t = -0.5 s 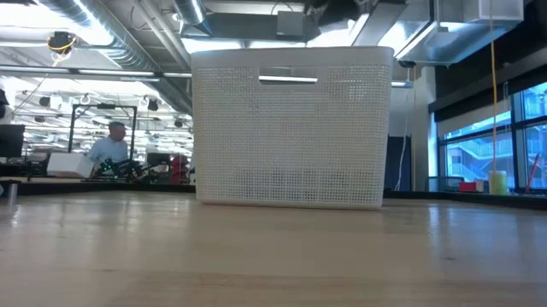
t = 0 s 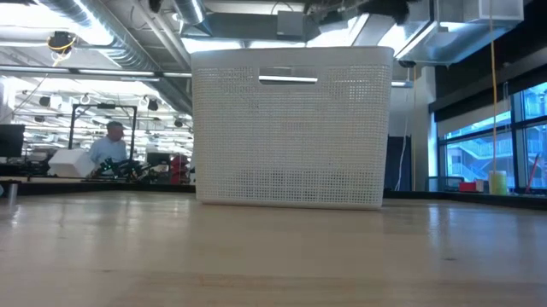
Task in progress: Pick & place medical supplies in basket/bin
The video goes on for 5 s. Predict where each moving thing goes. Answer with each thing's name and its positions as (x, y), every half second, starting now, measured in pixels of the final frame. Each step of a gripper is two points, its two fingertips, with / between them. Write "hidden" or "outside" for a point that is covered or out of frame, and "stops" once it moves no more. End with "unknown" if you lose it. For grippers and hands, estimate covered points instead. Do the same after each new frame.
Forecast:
robot's left gripper: outside (177, 32)/(177, 21) (155, 50)/(155, 40) (137, 69)/(140, 61) (136, 93)/(140, 88) (136, 99)/(141, 94) stops
robot's right gripper: outside/(353, 1) (399, 21)/(397, 39) (413, 42)/(407, 61) (414, 52)/(408, 70) (413, 79)/(407, 93) (417, 76)/(412, 89) (421, 72)/(415, 87) stops

